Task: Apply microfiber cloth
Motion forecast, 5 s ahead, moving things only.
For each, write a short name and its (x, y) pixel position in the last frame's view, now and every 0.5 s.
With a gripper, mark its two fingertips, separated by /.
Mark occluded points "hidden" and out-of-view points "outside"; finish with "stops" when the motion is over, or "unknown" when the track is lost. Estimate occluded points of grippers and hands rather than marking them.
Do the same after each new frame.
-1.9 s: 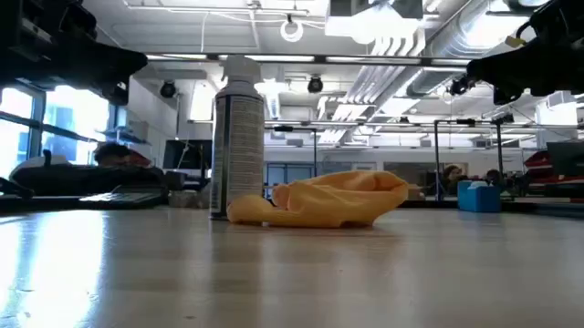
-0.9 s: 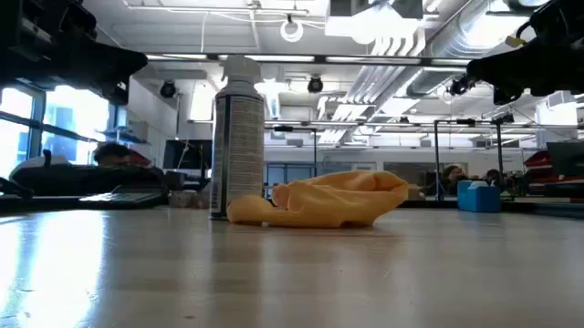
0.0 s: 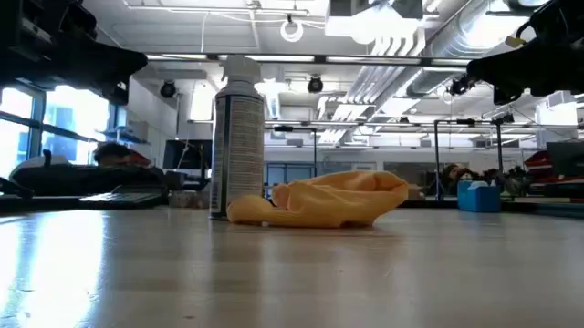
left gripper: (146, 59)/(144, 63) (147, 36)/(145, 41) outside outside outside outside (170, 45)/(168, 50) (170, 39)/(168, 45) outside outside outside

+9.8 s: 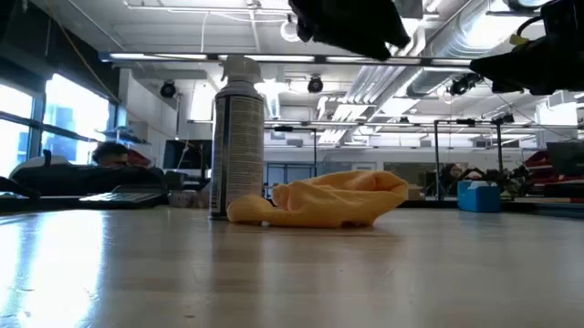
orange microfiber cloth: (324, 200) (324, 200) (325, 201) (322, 201) (275, 177) (191, 123) (149, 145) (108, 166) (80, 176) (64, 179) (64, 179)
left gripper: (406, 45)/(386, 58) (379, 139)/(363, 141) (358, 216)/(346, 210) (350, 215)/(344, 211) (297, 155)/(291, 155) (199, 48)/(195, 47) (135, 64)/(141, 65) (71, 81)/(87, 83) outside outside outside
right gripper: (471, 63)/(471, 68) (471, 63)/(471, 68) (471, 63)/(471, 68) (471, 63)/(471, 68) (471, 60)/(471, 66) (471, 50)/(471, 56) outside outside outside outside outside

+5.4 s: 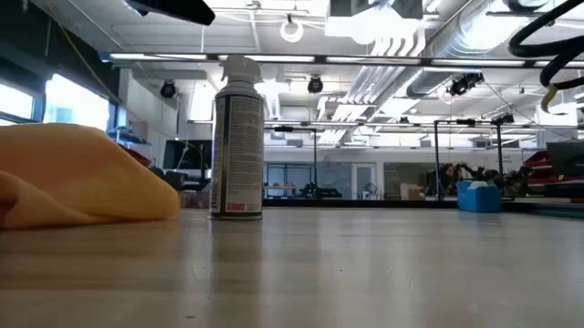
air duster spray can: (238, 141) (238, 141) (238, 141) (238, 141) (238, 141) (238, 141) (238, 141) (238, 141) (238, 141) (246, 139) (273, 133)
blue smartphone: hidden hidden (546, 228) (546, 228) (502, 225) (468, 220) stops
left gripper: (213, 15)/(209, 22) (175, 10)/(171, 17) (137, 6)/(133, 13) (133, 7)/(128, 15) (133, 8)/(129, 16) (128, 64)/(123, 70) (149, 100)/(144, 107) (135, 56)/(133, 66) (127, 5)/(131, 22) (131, 3)/(134, 17) outside
right gripper: outside outside (459, 208)/(454, 205) (502, 212)/(495, 210) (446, 216)/(441, 214) (412, 195)/(407, 192) (301, 88)/(316, 90) (257, 44)/(263, 57) (230, 60)/(239, 71) (233, 59)/(240, 65) (255, 50)/(264, 54)

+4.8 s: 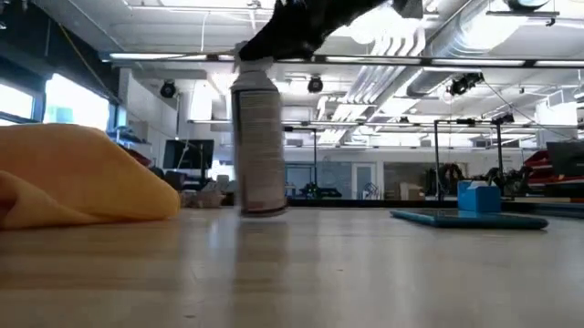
air duster spray can: (258, 135) (295, 130) (317, 127) (317, 129) (315, 130) (312, 129) (310, 128) (309, 127) (291, 123) (281, 121) (282, 122)
left gripper: outside outside outside outside (195, 17)/(189, 33) (200, 20)/(193, 36) (204, 23)/(196, 38) (206, 21)/(198, 37) (215, 12)/(206, 29) (220, 6)/(212, 22) (230, 6)/(226, 16)
right gripper: (240, 55)/(246, 59) (279, 43)/(290, 47) (311, 29)/(324, 34) (333, 14)/(344, 21) (344, 10)/(354, 18) (336, 22)/(348, 31) (333, 30)/(346, 39) (336, 24)/(347, 35) (319, 19)/(331, 32) (317, 10)/(327, 22) (322, 7)/(330, 15)

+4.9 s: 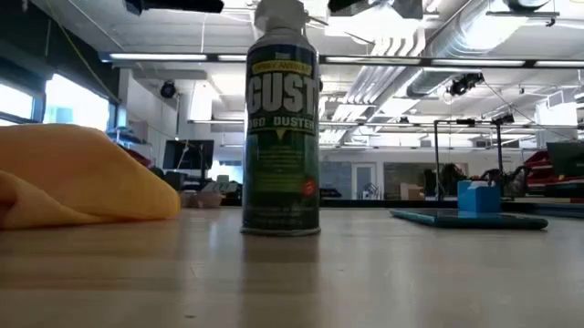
blue smartphone: (468, 220) (468, 220) (468, 220) (468, 220) (468, 220) (468, 220) (468, 220) (468, 220) (429, 218) (390, 217) (370, 214)
left gripper: (223, 1)/(221, 9) (260, 26)/(249, 42) (253, 17)/(244, 29) (245, 8)/(239, 15) outside outside (182, 96)/(178, 101) (210, 119)/(206, 124) (235, 139)/(232, 144) (245, 149)/(243, 156) (257, 163)/(254, 169)
right gripper: (328, 5)/(334, 13) (298, 15)/(313, 25) (325, 11)/(336, 22) (351, 7)/(360, 19) (393, 9)/(400, 27) (442, 115)/(428, 98) (479, 168)/(471, 160) (472, 202)/(467, 198) (419, 212)/(414, 208) (401, 208)/(394, 202) (414, 200)/(402, 190)

